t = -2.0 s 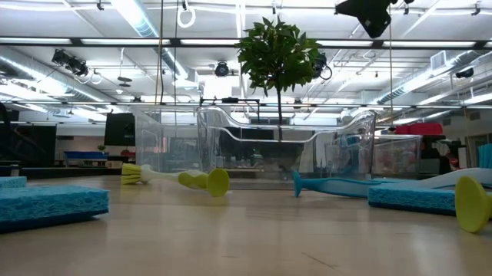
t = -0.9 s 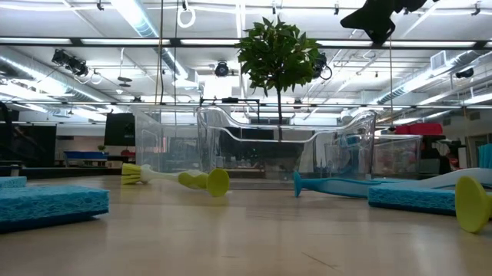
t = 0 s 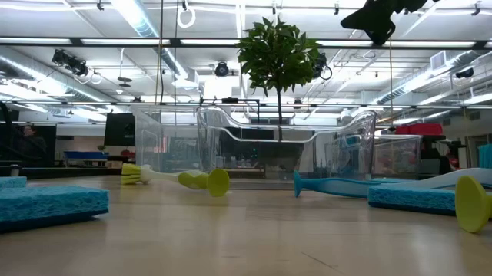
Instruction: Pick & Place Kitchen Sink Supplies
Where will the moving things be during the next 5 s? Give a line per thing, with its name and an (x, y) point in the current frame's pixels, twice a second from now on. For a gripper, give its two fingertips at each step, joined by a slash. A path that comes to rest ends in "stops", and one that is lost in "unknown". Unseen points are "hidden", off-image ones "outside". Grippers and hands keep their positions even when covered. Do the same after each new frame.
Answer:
blue dish soap bottle: hidden hidden hidden (79, 42) (169, 2) hidden hidden hidden hidden hidden hidden
robot's right gripper: outside/(342, 26) outside/(342, 26) outside/(342, 26) outside/(342, 22) outside outside outside outside outside outside outside

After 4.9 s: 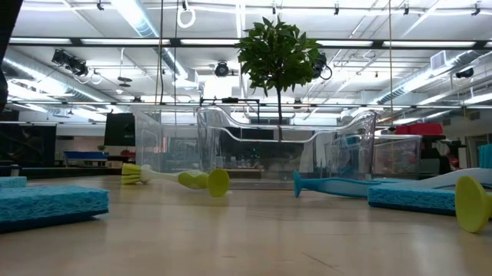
blue dish soap bottle: hidden hidden hidden hidden hidden hidden (301, 26) (313, 50) (343, 56) (368, 68) (381, 82)
robot's right gripper: outside outside outside outside outside outside (291, 21)/(292, 33) (303, 51)/(309, 56) (337, 55)/(345, 56) (361, 75)/(372, 74) (374, 81)/(385, 80)

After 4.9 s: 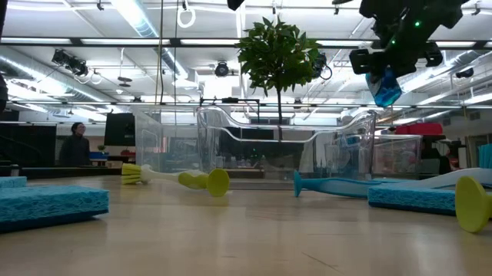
blue dish soap bottle: (381, 77) (384, 103) (382, 113) (380, 116) (372, 130) (367, 142) (364, 151) (364, 155) stops
robot's right gripper: (372, 80)/(383, 79) (375, 104)/(387, 104) (372, 112)/(382, 113) (368, 115)/(378, 116) (362, 126)/(372, 126) (359, 127)/(371, 127) (353, 128)/(373, 129) (349, 103)/(366, 105) (346, 67)/(361, 72) (322, 39)/(328, 49) outside/(322, 4)

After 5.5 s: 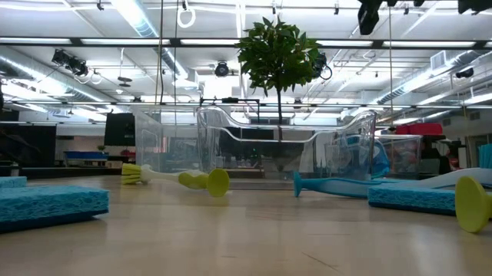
robot's right gripper: outside outside outside outside outside outside outside outside (320, 7)/(320, 7) stops

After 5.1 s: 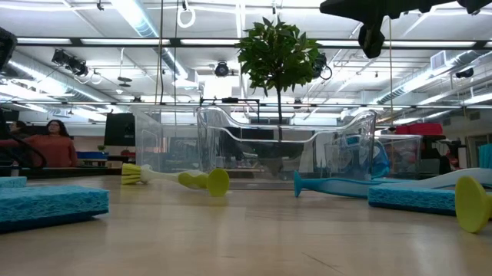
blue dish soap bottle: hidden hidden hidden hidden hidden hidden hidden hidden hidden (115, 4) (197, 9)
robot's right gripper: (320, 9)/(320, 9) (320, 9)/(320, 9) (320, 10)/(320, 10) (320, 11)/(320, 11) (321, 13)/(321, 13) (321, 13)/(321, 13) (321, 13)/(321, 13) (320, 5)/(320, 5) outside outside outside

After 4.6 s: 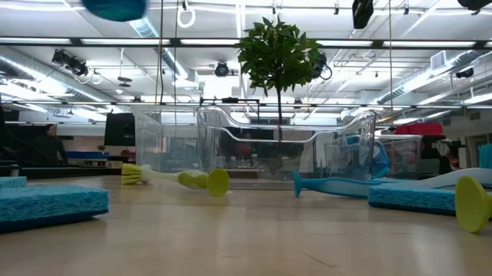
blue dish soap bottle: (115, 4) (209, 10) (247, 15) (249, 18) (249, 18) (249, 19) (249, 20) (250, 20) (257, 18) (264, 17) (270, 16)

